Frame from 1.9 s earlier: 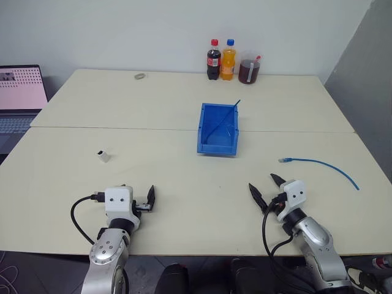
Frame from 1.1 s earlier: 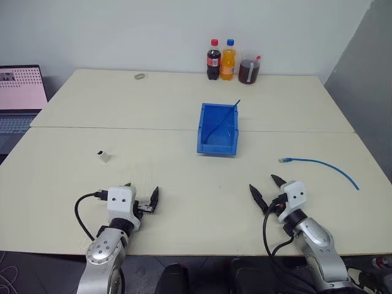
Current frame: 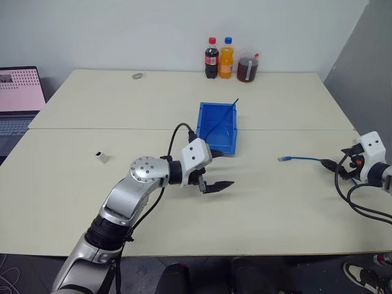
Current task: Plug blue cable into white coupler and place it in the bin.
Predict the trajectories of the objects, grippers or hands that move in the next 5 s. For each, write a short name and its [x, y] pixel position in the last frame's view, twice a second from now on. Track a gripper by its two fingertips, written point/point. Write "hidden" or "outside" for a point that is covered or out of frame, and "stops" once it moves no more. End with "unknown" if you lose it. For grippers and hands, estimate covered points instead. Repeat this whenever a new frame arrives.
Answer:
blue ethernet cable: [321, 164] [320, 165] [308, 168] [274, 176] [241, 184] [221, 189] [222, 190] [223, 190] [223, 184] [246, 160] [265, 141]
left gripper: [224, 154]/[235, 182] [230, 158]/[237, 187] [224, 161]/[231, 190] [198, 174]/[206, 201] [172, 187]/[182, 212] [159, 193]/[169, 216] [171, 186]/[181, 210] [183, 188]/[190, 205] [189, 190]/[192, 196] [204, 174]/[207, 178] [214, 164]/[218, 168]
right gripper: [319, 160]/[341, 150] [317, 170]/[332, 163] [314, 174]/[317, 171] [282, 180]/[284, 176] [250, 186]/[252, 181] [230, 192]/[233, 181] [233, 205]/[235, 182] [235, 210]/[237, 180] [231, 200]/[236, 173] [221, 194]/[230, 174] [217, 184]/[227, 171]

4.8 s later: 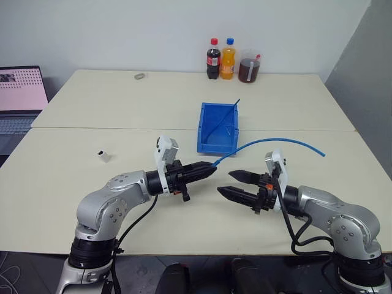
left gripper: [214, 164]/[217, 168] [215, 164]/[218, 168] [216, 164]/[218, 168] [211, 169]/[217, 177] [206, 176]/[215, 189] [184, 176]/[198, 190] [136, 164]/[162, 168] [108, 165]/[137, 158] [97, 165]/[123, 154] [95, 163]/[116, 152] [96, 161]/[110, 153]
right gripper: [217, 188]/[228, 173] [217, 178]/[224, 168] [216, 168]/[219, 162] [214, 168]/[218, 164] [212, 170]/[216, 167] [215, 168]/[218, 164] stops

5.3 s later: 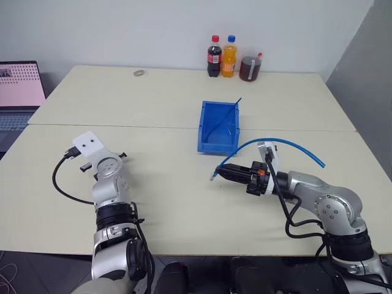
blue ethernet cable: [265, 141] [265, 141] [265, 141] [264, 142] [264, 142] [264, 142] [273, 153] [265, 169] [241, 179] [228, 186] [228, 191]
white coupler: hidden hidden hidden hidden hidden hidden [160, 157] [195, 192] stops
left gripper: [99, 159]/[107, 154] [97, 160]/[105, 156] [98, 161]/[107, 156] [100, 158]/[116, 153] [97, 158]/[117, 153] [99, 158]/[108, 155] [157, 156]/[166, 161] [194, 189]/[198, 199] stops
right gripper: [216, 170]/[219, 166] [216, 170]/[219, 166] [216, 170]/[219, 166] [216, 170]/[219, 166] [216, 170]/[219, 166] [216, 170]/[219, 166] [225, 178]/[228, 173] [218, 182]/[221, 177] [202, 185]/[205, 180] [194, 187]/[197, 182] [194, 188]/[196, 183]

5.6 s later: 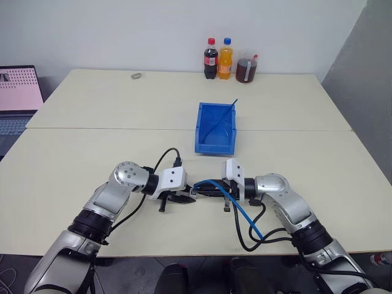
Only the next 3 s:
blue ethernet cable: [227, 196] [227, 200] [221, 201] [225, 192] [244, 136] [240, 89] [193, 110]
white coupler: [192, 194] [193, 197] [192, 198] [194, 198] [203, 153] [216, 124] [221, 137]
left gripper: [192, 190]/[196, 201] [192, 193]/[197, 203] [191, 194]/[195, 205] [183, 196]/[185, 214] [171, 158]/[183, 180] [179, 131]/[194, 151] [179, 127]/[195, 147]
right gripper: [193, 190]/[195, 184] [193, 194]/[195, 188] [190, 195]/[193, 189] [195, 191]/[197, 186] [207, 145]/[209, 141] [219, 115]/[221, 111] [224, 111]/[238, 101]

